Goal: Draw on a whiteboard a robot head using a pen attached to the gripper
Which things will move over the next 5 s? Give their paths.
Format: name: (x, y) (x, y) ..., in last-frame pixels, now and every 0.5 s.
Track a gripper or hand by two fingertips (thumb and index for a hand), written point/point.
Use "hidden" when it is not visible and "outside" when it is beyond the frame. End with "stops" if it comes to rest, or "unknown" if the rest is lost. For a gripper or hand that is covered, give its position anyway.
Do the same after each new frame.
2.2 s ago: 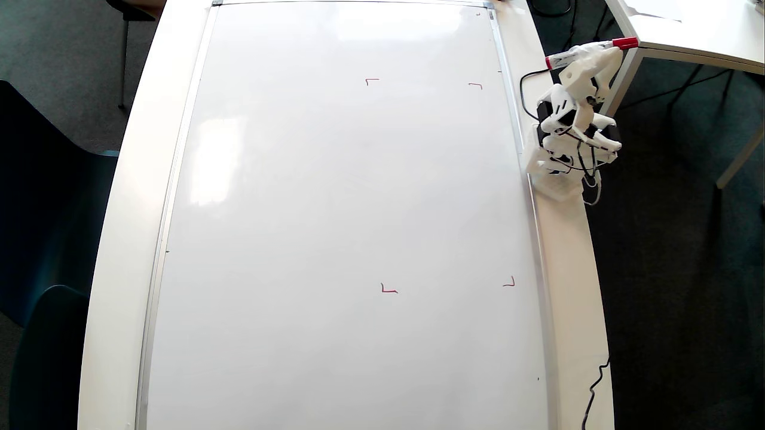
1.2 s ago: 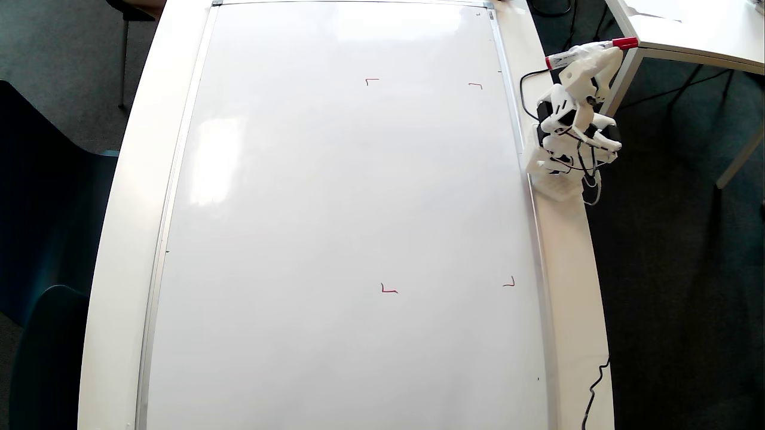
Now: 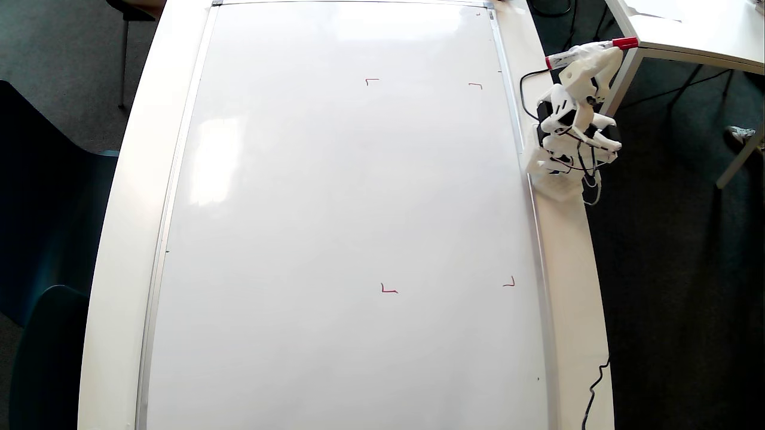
white marker pen with red end: (586, 53) (586, 53) (586, 53) (586, 53) (586, 53) (586, 53) (586, 53) (589, 44) (590, 29) (547, 4) (450, 24)
human hand: outside outside (759, 76)/(755, 57) (633, 51)/(626, 39) outside outside (747, 425)/(735, 417) outside outside outside outside
gripper: (618, 49)/(618, 49) (618, 49)/(618, 49) (618, 49)/(618, 49) (618, 49)/(618, 49) (618, 49)/(618, 49) (618, 49)/(618, 49) (618, 49)/(618, 49) (618, 49)/(618, 49) (622, 20)/(622, 20) outside outside

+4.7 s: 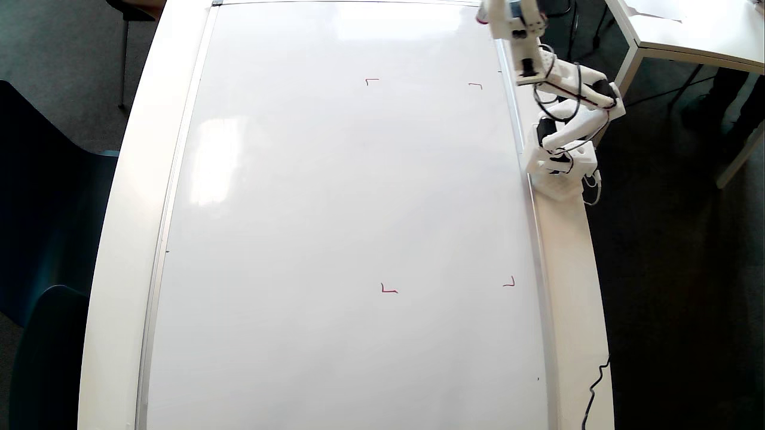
white marker pen with red end: (486, 6) (442, 43) (421, 92) (444, 133) (440, 165) (434, 187) (429, 194) (429, 196) (422, 198) (419, 202) (423, 209)
gripper: outside (390, 15)/(390, 15) (387, 108)/(387, 108) (416, 156)/(416, 156) (410, 192)/(410, 192) (407, 214)/(407, 214) (400, 226)/(400, 226) (411, 232)/(411, 232) (425, 218)/(425, 218) (398, 231)/(398, 231) (408, 246)/(408, 246)

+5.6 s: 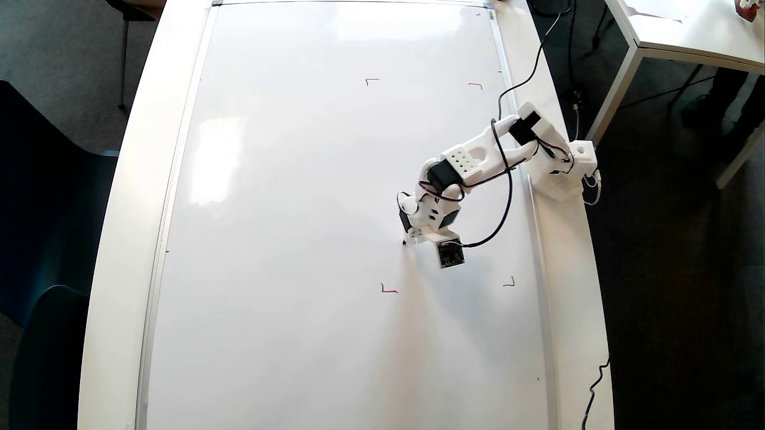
white marker pen with red end: (428, 216) (460, 209) (481, 199) (477, 174) (467, 144) (464, 127) (447, 125) (419, 135) (416, 159) (417, 181) (423, 202)
gripper: (412, 248)/(412, 248) (445, 240)/(445, 240) (482, 230)/(482, 230) (465, 206)/(465, 206) (452, 172)/(452, 172) (451, 151)/(451, 151) (419, 145)/(419, 145) (388, 151)/(388, 151) (385, 177)/(385, 177) (392, 215)/(392, 215) (397, 236)/(397, 236)

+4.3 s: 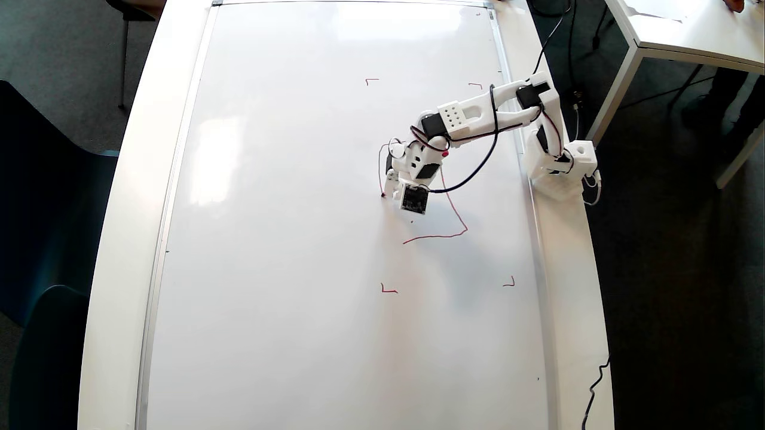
white marker pen with red end: (415, 173) (421, 193) (427, 214) (430, 217) (429, 204) (430, 196) (433, 196) (434, 197) (434, 197) (442, 193) (442, 188)
gripper: (390, 201)/(390, 201) (395, 226)/(395, 226) (402, 245)/(402, 245) (405, 250)/(405, 250) (398, 241)/(398, 241) (401, 228)/(401, 228) (409, 227)/(409, 227) (411, 228)/(411, 228) (412, 229)/(412, 229) (424, 225)/(424, 225) (422, 216)/(422, 216)

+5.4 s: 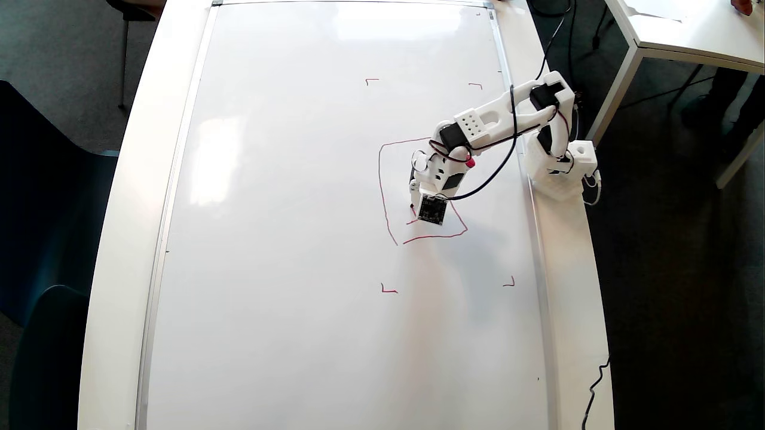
white marker pen with red end: (442, 184) (437, 189) (437, 194) (438, 177) (434, 159) (432, 148) (432, 148) (432, 151) (435, 151) (439, 148) (438, 143)
gripper: (419, 210)/(419, 210) (407, 213)/(407, 213) (414, 229)/(414, 229) (408, 214)/(408, 214) (397, 182)/(397, 182) (399, 166)/(399, 166) (401, 170)/(401, 170) (404, 175)/(404, 175) (411, 176)/(411, 176) (416, 171)/(416, 171) (413, 165)/(413, 165)

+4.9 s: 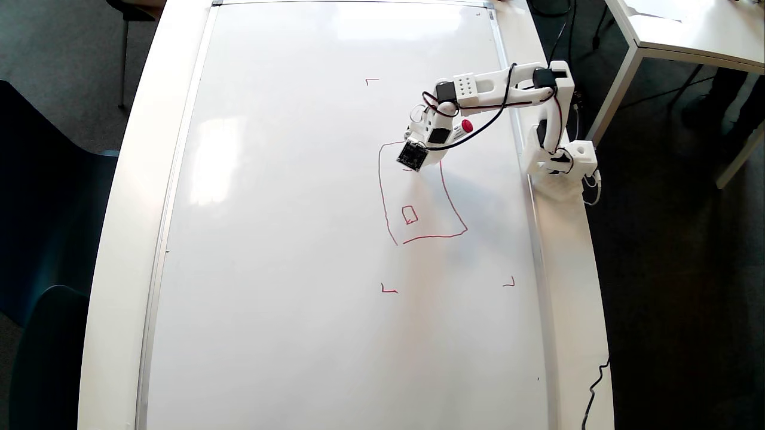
white marker pen with red end: (439, 143) (434, 145) (432, 152) (437, 146) (449, 155) (455, 160) (452, 163) (449, 166) (447, 170) (446, 173) (442, 161)
gripper: (416, 166)/(416, 166) (406, 167)/(406, 167) (404, 178)/(404, 178) (399, 163)/(399, 163) (421, 185)/(421, 185) (427, 187)/(427, 187) (421, 190)/(421, 190) (419, 197)/(419, 197) (419, 197)/(419, 197) (421, 200)/(421, 200) (414, 187)/(414, 187)

